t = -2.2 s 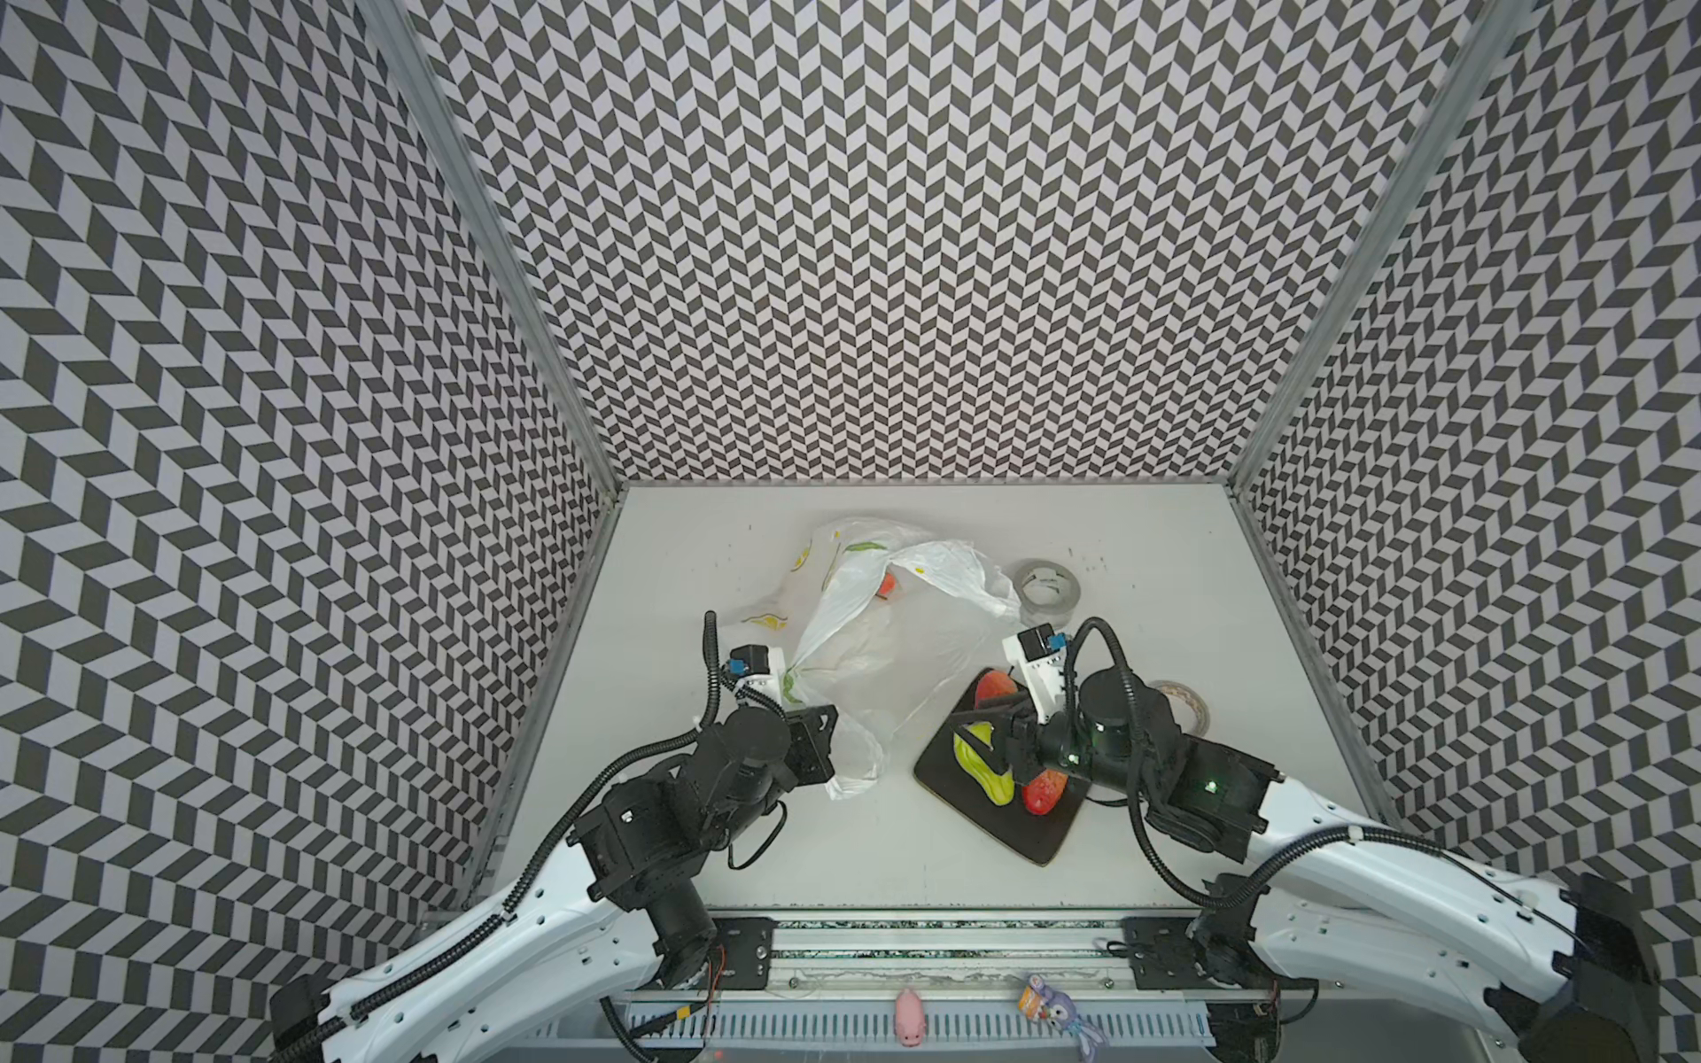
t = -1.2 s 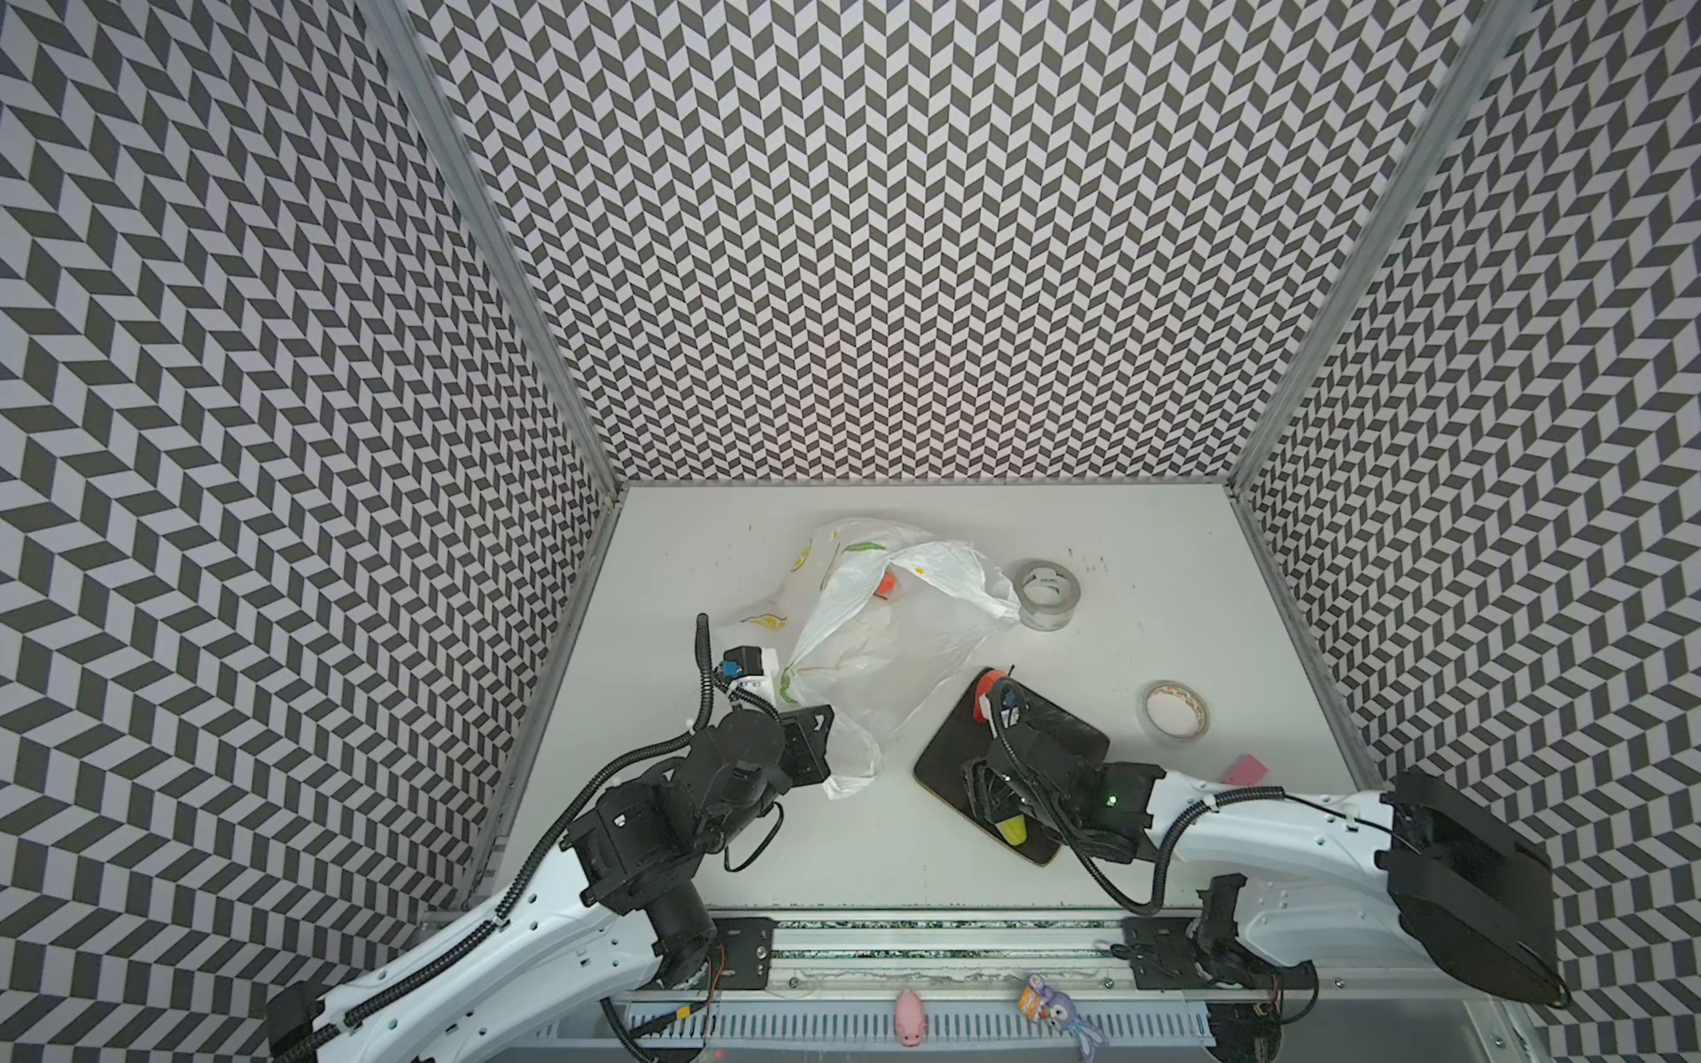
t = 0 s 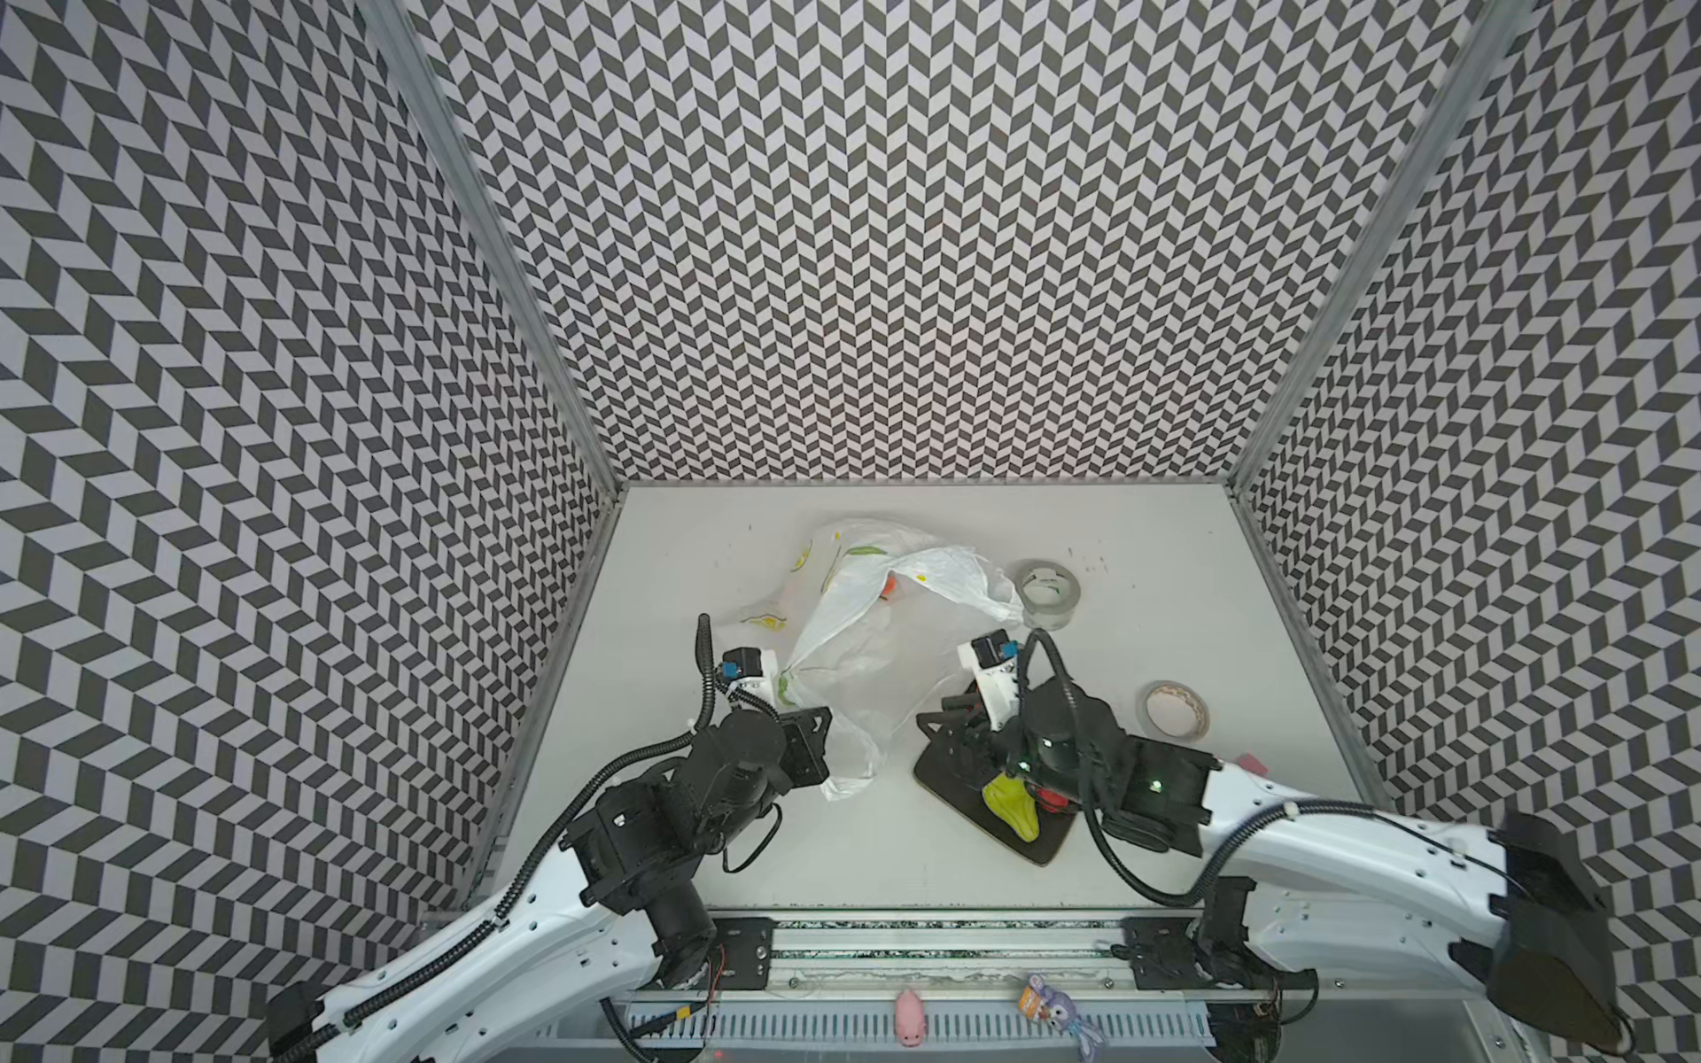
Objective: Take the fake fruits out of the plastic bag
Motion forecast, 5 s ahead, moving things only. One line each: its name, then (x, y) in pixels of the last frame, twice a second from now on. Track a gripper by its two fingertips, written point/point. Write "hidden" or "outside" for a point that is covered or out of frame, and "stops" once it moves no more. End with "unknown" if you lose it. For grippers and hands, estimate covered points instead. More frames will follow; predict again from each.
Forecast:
white plastic bag with lemon print: (880, 640) (877, 640) (867, 645) (848, 646) (848, 642) (850, 639) (855, 638) (860, 636) (856, 642) (848, 649) (843, 651)
left gripper: (816, 715)/(824, 720) (813, 717)/(821, 722) (803, 720)/(811, 725) (776, 707)/(811, 715) (729, 595)/(762, 623) (713, 556)/(740, 588) (724, 583)/(743, 604) (736, 609)/(746, 620) (752, 600)/(760, 610) (746, 578)/(763, 602) (801, 614)/(813, 652)
right gripper: (920, 720)/(944, 755) (839, 690)/(866, 730) (820, 683)/(844, 716) (816, 656)/(832, 680) (830, 640)/(837, 668) (842, 629)/(845, 660) (852, 622)/(856, 656) (861, 616)/(866, 652) (877, 619)/(882, 654) (882, 631)/(883, 665) (878, 635)/(878, 670)

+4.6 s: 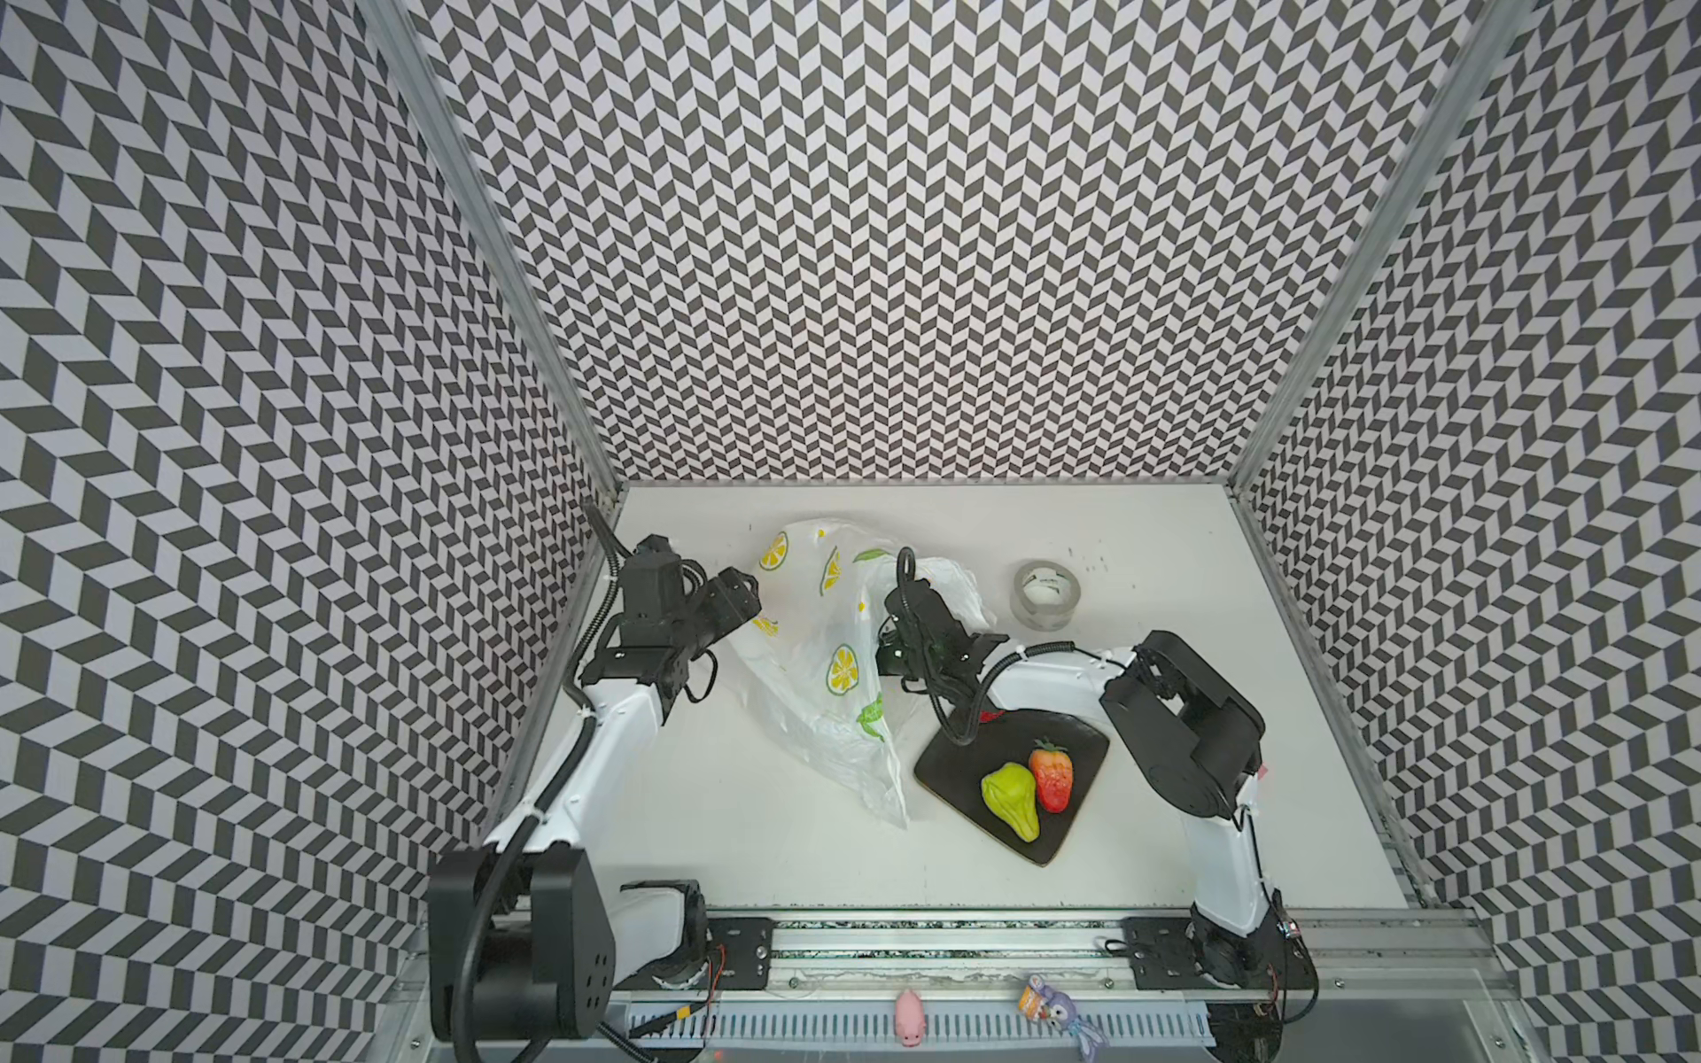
white plastic bag with lemon print: (845, 651) (843, 651) (832, 635) (830, 633) (824, 632) (816, 635) (811, 638) (802, 636) (800, 635) (828, 641) (863, 648)
red fake strawberry: hidden hidden hidden hidden hidden hidden hidden hidden (816, 630) (848, 653) (882, 682)
left gripper: (739, 571)/(760, 603) (824, 630)/(832, 670) (885, 707)/(904, 739) (902, 703)/(915, 720) (872, 712)/(880, 720) (850, 747)/(858, 755) (850, 747)/(858, 755) (844, 731)/(852, 739) (838, 723)/(846, 731) stops
right gripper: (880, 635)/(880, 670) (877, 635)/(877, 670) (877, 635)/(877, 670) (879, 635)/(879, 668) (869, 643)/(861, 672) (856, 654)/(845, 683) (856, 640)/(848, 675) (814, 618)/(821, 646) (810, 619)/(818, 650) (847, 642)/(845, 672) (886, 671)/(872, 699)

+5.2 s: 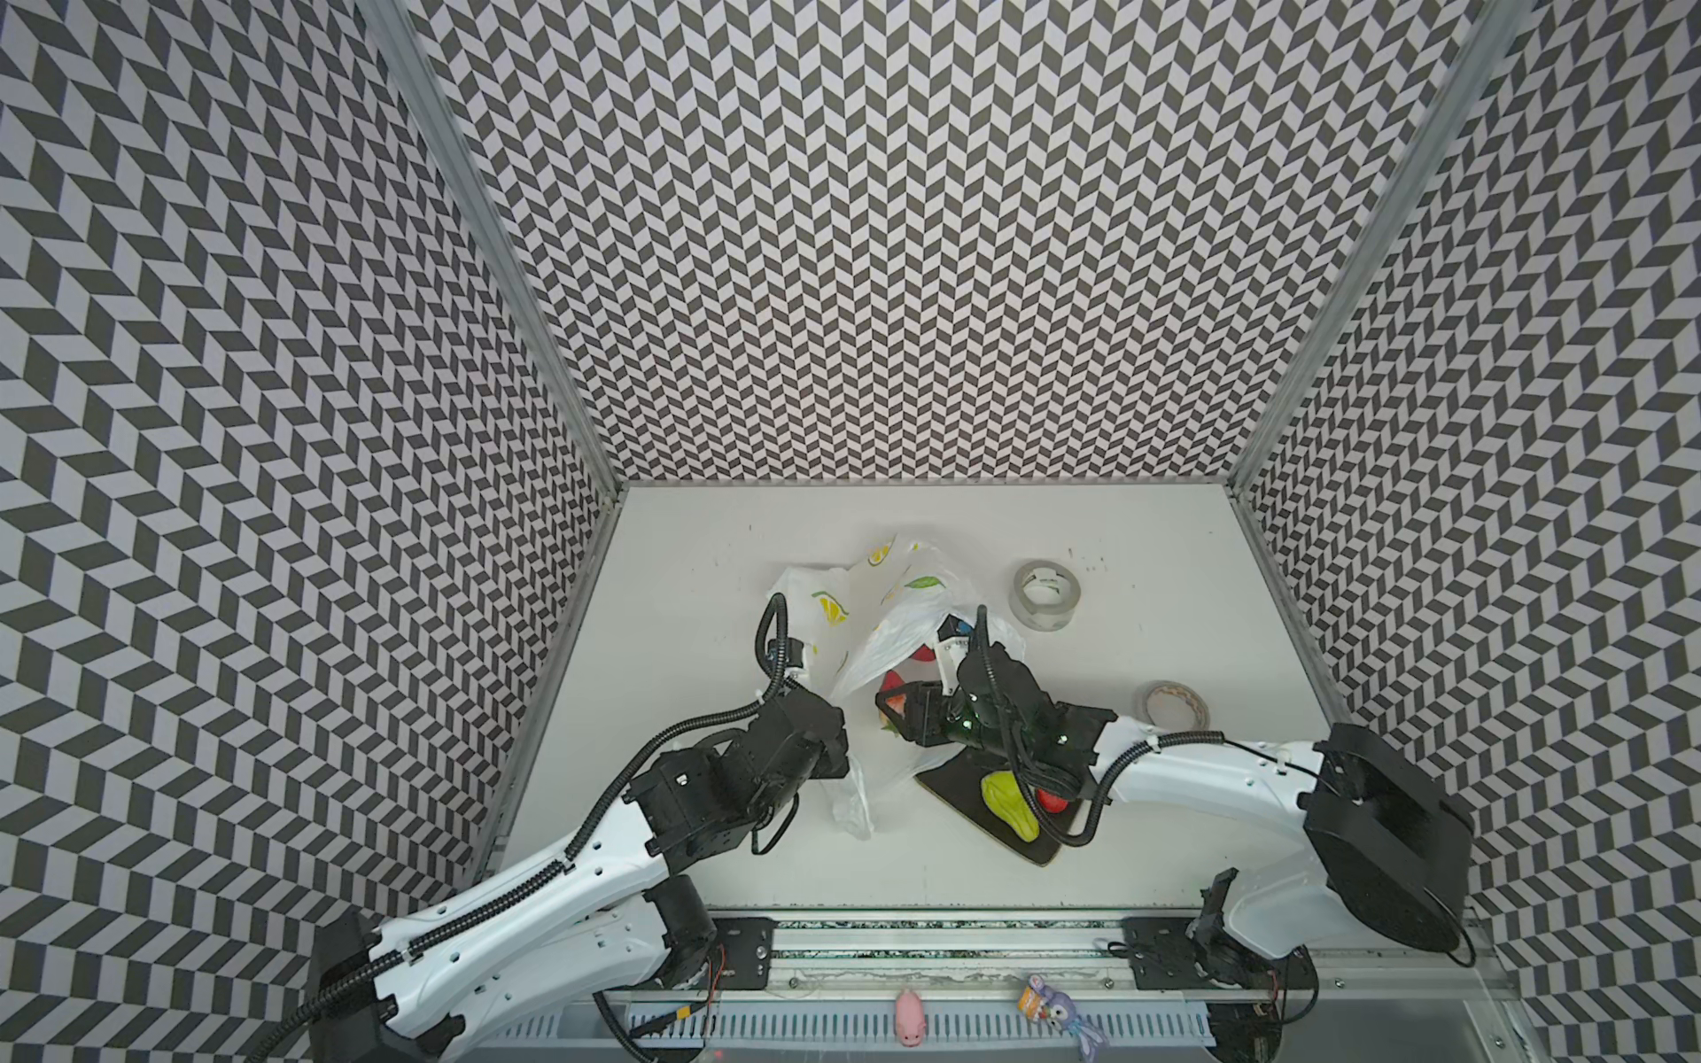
red fake strawberry: (896, 694) (882, 733) (890, 758) (887, 769) (874, 786) (908, 771) (986, 723) (1008, 718) (1002, 731) hidden hidden
red fake strawberry: (920, 648) (904, 635) hidden hidden hidden (904, 633) (912, 636) (902, 630) (877, 625) stops
left gripper: (835, 715)/(843, 720) (834, 680)/(842, 685) (829, 648)/(837, 654) (819, 642)/(827, 647) (811, 630)/(819, 635) (805, 623)/(813, 628) (793, 626)/(801, 631) stops
right gripper: (901, 683)/(882, 710) (889, 720)/(869, 749) (902, 745)/(877, 776) (896, 751)/(870, 781) (887, 767)/(863, 801) (923, 755)/(901, 790) (998, 713)/(978, 744) (1018, 706)/(998, 735) (1013, 718)/(989, 747) (1057, 703)/(1045, 732) (1084, 706)/(1079, 737)

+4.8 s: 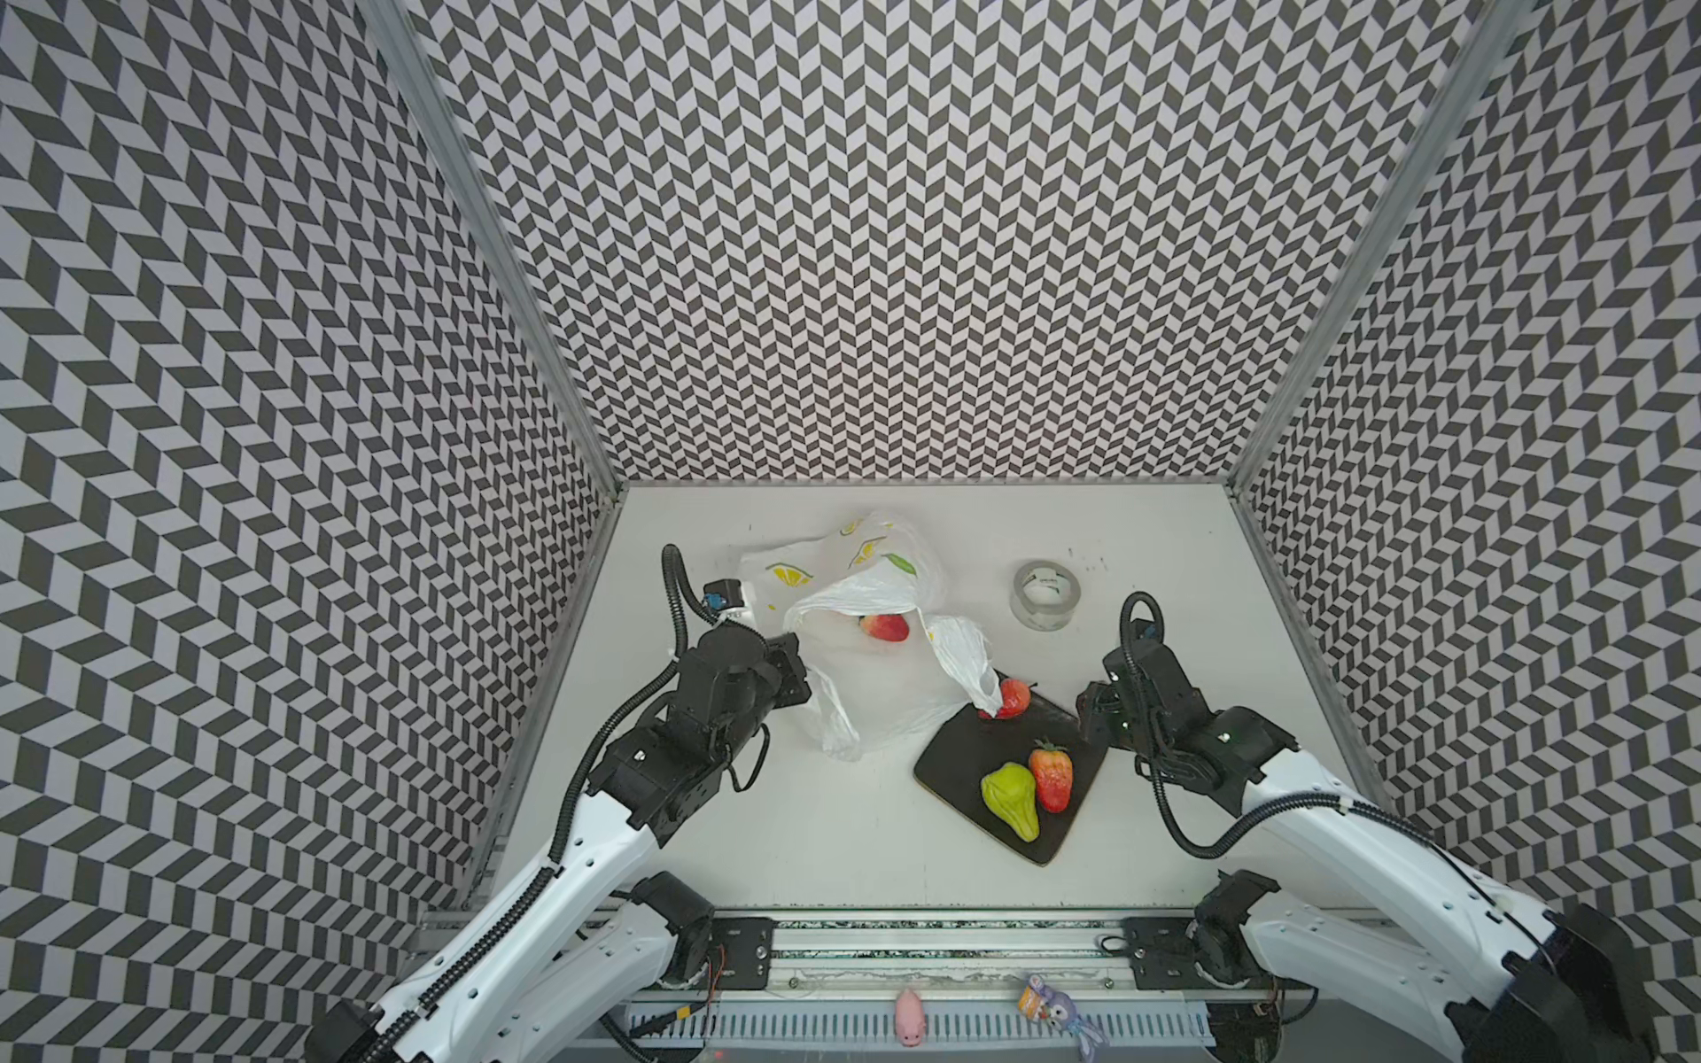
red fake strawberry: (882, 625) (882, 625) (882, 625) (882, 625) (884, 626) (882, 629) (854, 626) (837, 622) (837, 619) hidden hidden
left gripper: (789, 638)/(797, 643) (789, 638)/(797, 643) (789, 638)/(797, 643) (789, 638)/(797, 643) (787, 638)/(795, 643) (784, 639)/(792, 644) (784, 643)/(792, 648) (787, 651)/(795, 656) (795, 663)/(803, 668) (803, 672)/(811, 678) (810, 677)/(818, 682)
right gripper: (1084, 694)/(1079, 723) (1083, 723)/(1079, 755) (1071, 720)/(1072, 757) (1034, 698)/(1042, 734) (921, 722)/(936, 765) (854, 714)/(870, 761) (847, 683)/(863, 727) (847, 651)/(863, 692) (852, 625)/(868, 662) (849, 612)/(865, 643) (842, 598)/(855, 629)

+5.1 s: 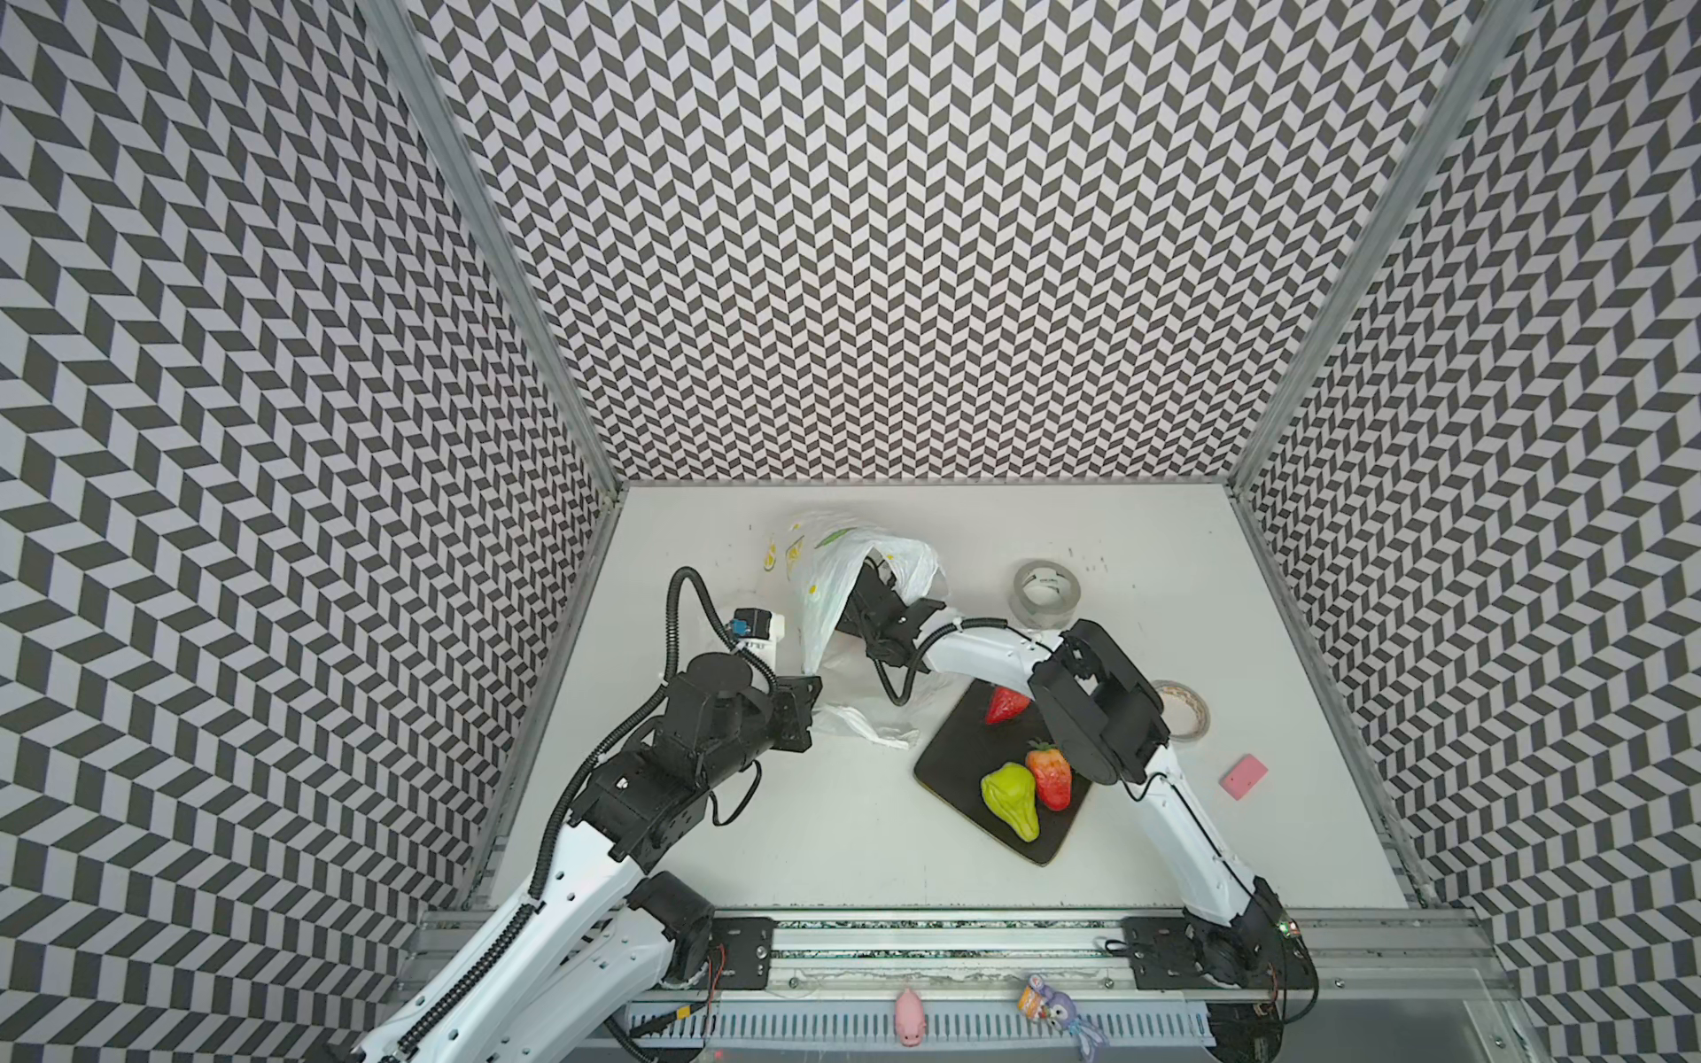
red fake strawberry: hidden hidden hidden (859, 655) (885, 710) (906, 787) hidden hidden hidden hidden hidden
right gripper: (840, 595)/(853, 627) (833, 607)/(840, 640) (841, 621)/(842, 655) (856, 642)/(847, 675) (895, 699)/(869, 727) (920, 769)/(895, 803) (949, 747)/(930, 776) (944, 744)/(925, 773) (941, 737)/(929, 774) (906, 711)/(929, 759) (832, 681)/(855, 728)

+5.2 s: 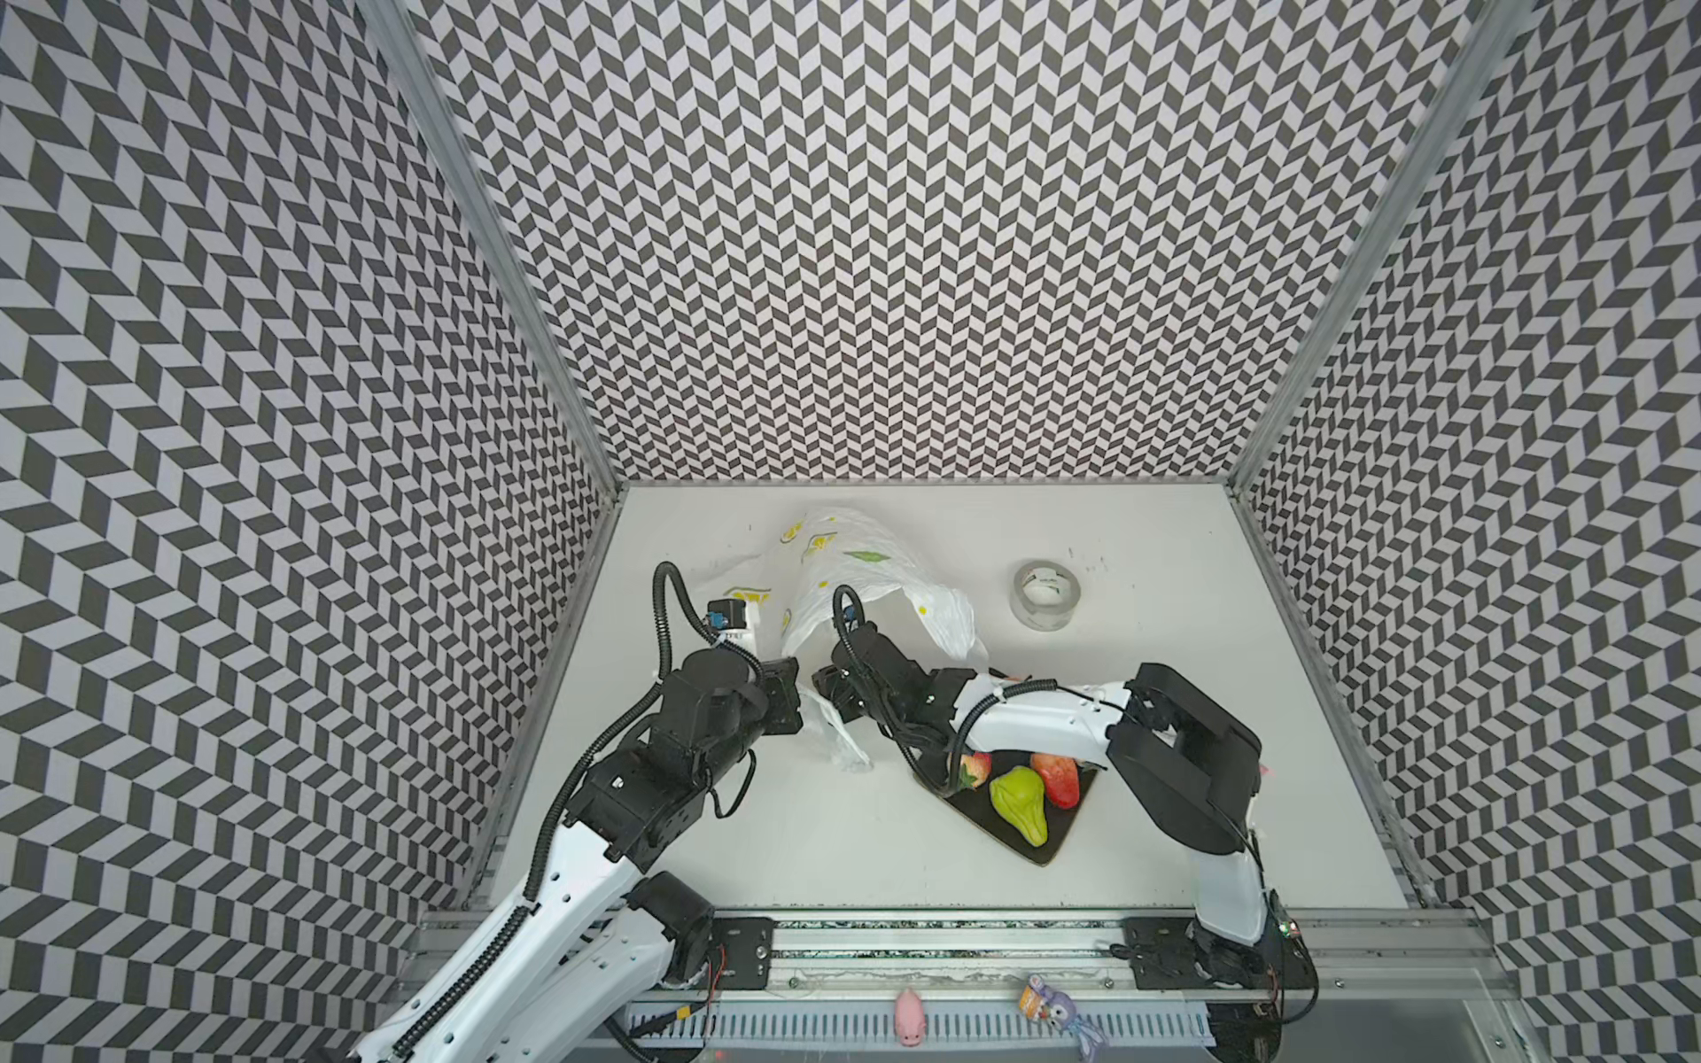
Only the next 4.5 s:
white plastic bag with lemon print: (848, 630) (850, 628) (853, 631) (853, 641) (847, 645) (831, 645) (822, 646) (828, 635) (822, 633) (800, 646)
left gripper: (787, 659)/(795, 664) (796, 659)/(804, 664) (791, 668)/(799, 673) (779, 626)/(792, 660) (757, 602)/(778, 646) (737, 603)/(762, 639) (734, 608)/(752, 642) (753, 599)/(764, 619) (756, 601)/(764, 613) (736, 619)/(744, 632)
right gripper: (816, 678)/(843, 718) (820, 656)/(834, 691) (821, 645)/(830, 675) (845, 655)/(844, 684) (855, 654)/(849, 683) (813, 646)/(810, 680) (799, 639)/(794, 679) (824, 631)/(831, 667) (843, 633)/(852, 665) (850, 646)/(843, 678)

